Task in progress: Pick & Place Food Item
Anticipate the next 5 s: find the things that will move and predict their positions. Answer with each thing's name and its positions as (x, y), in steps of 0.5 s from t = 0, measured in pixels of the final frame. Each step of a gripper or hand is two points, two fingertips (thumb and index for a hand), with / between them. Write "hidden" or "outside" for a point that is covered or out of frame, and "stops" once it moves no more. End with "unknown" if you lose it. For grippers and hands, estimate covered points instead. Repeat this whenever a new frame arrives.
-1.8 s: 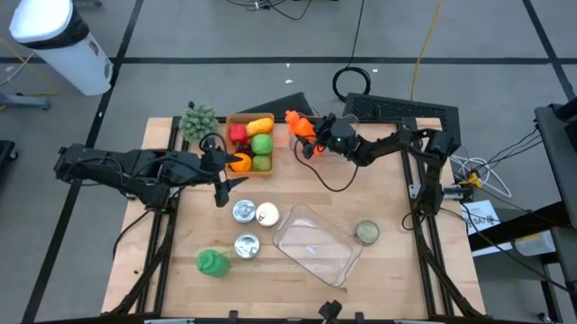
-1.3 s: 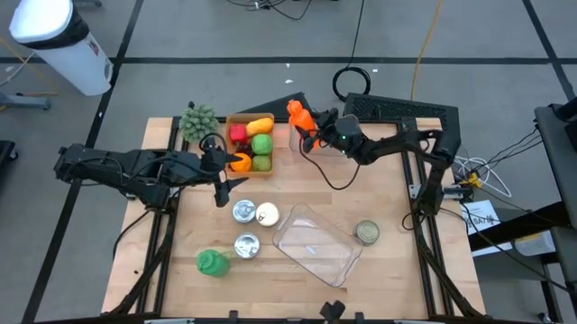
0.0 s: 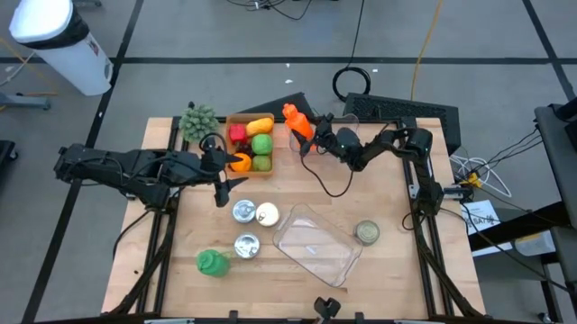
robot's right gripper: (292, 127)/(303, 115) (291, 132)/(302, 119) (292, 132)/(302, 117) (291, 128)/(304, 114) (288, 132)/(299, 116) (282, 129)/(291, 112) (282, 126)/(292, 112) (285, 119)/(290, 112) (284, 117)/(284, 117) (281, 121)/(281, 120) (282, 119)/(293, 105)

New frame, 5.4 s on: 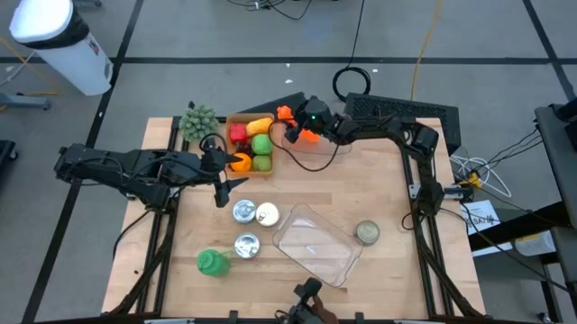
human hand: (306, 304)/(316, 296) (298, 311)/(307, 304) (308, 319)/(316, 314) outside outside outside outside outside outside outside outside
robot's left gripper: (244, 159)/(249, 177) (244, 159)/(249, 178) (244, 159)/(249, 177) (244, 159)/(250, 178) (244, 159)/(249, 177) (244, 159)/(250, 178) (244, 159)/(249, 177) (244, 159)/(250, 177) (243, 160)/(249, 178) (238, 215)/(236, 232) (226, 238)/(226, 251)
robot's right gripper: (283, 119)/(292, 107) (277, 114)/(284, 107) (288, 119)/(295, 111) (289, 125)/(298, 115) (287, 128)/(298, 115) (293, 125)/(304, 112) (310, 135)/(314, 131) (304, 132)/(304, 132) (301, 127)/(301, 127) (307, 135)/(310, 129) (311, 145)/(317, 134)

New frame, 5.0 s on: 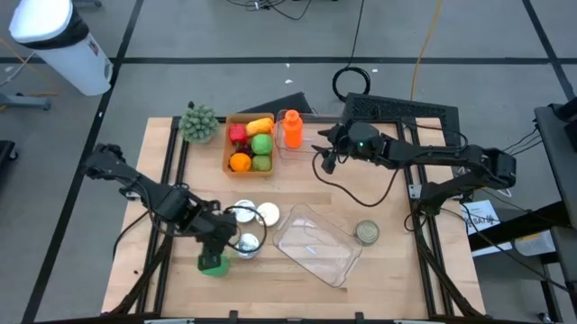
green bottle: (213, 263) (213, 263) (213, 263) (213, 263) (213, 263) (215, 262) (214, 262) (213, 257) (217, 233) (241, 184) (265, 162)
robot's left gripper: (226, 238)/(226, 251) (259, 233)/(259, 241) (259, 222)/(260, 228) (234, 235)/(238, 253) (206, 245)/(215, 263) (201, 250)/(213, 268) (201, 250)/(212, 269) (203, 247)/(210, 260) (196, 219)/(203, 231) (225, 165)/(232, 177) (255, 156)/(258, 170)
robot's right gripper: (311, 145)/(317, 134) (314, 153)/(319, 142) (322, 150)/(327, 138) (322, 150)/(327, 138) (321, 151)/(326, 140) (321, 150)/(325, 138) (320, 149)/(325, 137) (321, 149)/(326, 137) (326, 147)/(331, 135) (325, 147)/(330, 135) (310, 156)/(314, 142)

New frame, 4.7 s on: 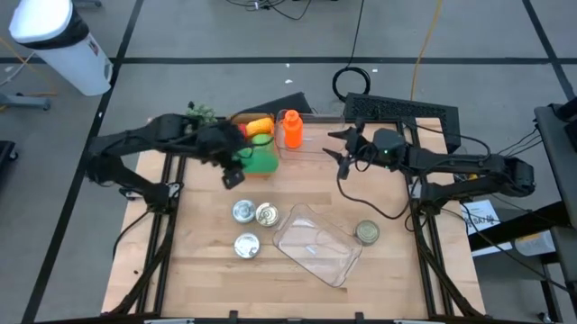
green bottle: (256, 161) (271, 162) (275, 165) (275, 166) (270, 166) (311, 131) (317, 123) (316, 127) (318, 127) (324, 128) (315, 130)
robot's left gripper: (241, 152)/(247, 165) (263, 152)/(265, 166) (265, 155)/(267, 169) (266, 155)/(268, 170) (267, 151)/(267, 173) (249, 148)/(249, 171) (251, 154)/(253, 175) (256, 157)/(258, 178) stops
robot's right gripper: (322, 148)/(327, 135) (300, 165)/(305, 146) (276, 174)/(281, 152) (267, 178)/(270, 158) (268, 173)/(271, 158) (310, 131)/(318, 121) (314, 123)/(322, 116) (312, 127)/(320, 121) (310, 129)/(322, 118) (320, 130)/(333, 117) (306, 133)/(317, 121)

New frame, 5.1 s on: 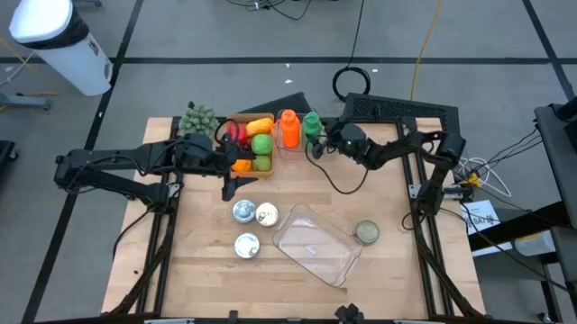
grey-topped food can: (366, 233) (366, 233) (366, 233) (366, 233) (366, 233) (360, 217) (355, 201) (354, 197) (352, 193) (353, 188) (355, 182)
robot's right gripper: (306, 134)/(318, 122) (309, 134)/(321, 122) (319, 150)/(329, 136) (359, 214)/(365, 197) (368, 234)/(374, 217) (358, 211)/(367, 197) (351, 190)/(361, 175) (347, 205)/(350, 186) (348, 204)/(349, 184) (347, 194)/(349, 174) (355, 185)/(361, 167)

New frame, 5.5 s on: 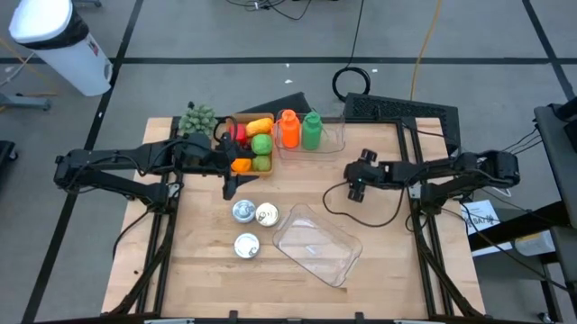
grey-topped food can: (356, 176) (348, 184) (341, 193) (336, 198) (336, 198) (334, 200) (332, 201) stops
robot's left gripper: (257, 156)/(260, 176) (257, 156)/(260, 176) (257, 157)/(260, 176) (257, 157)/(260, 176) (257, 157)/(260, 176) (257, 157)/(260, 176) (260, 158)/(262, 177) (282, 174)/(288, 189) (303, 188)/(309, 199) (309, 192)/(316, 201) (309, 192)/(317, 199)
robot's right gripper: (356, 185)/(359, 176) (346, 191)/(346, 191) (336, 197)/(336, 197) (332, 198)/(332, 196) (339, 205)/(344, 185) (336, 203)/(339, 184) (332, 192)/(337, 174) (334, 192)/(339, 174) (343, 202)/(347, 184) (342, 207)/(344, 190) (330, 211)/(331, 194)

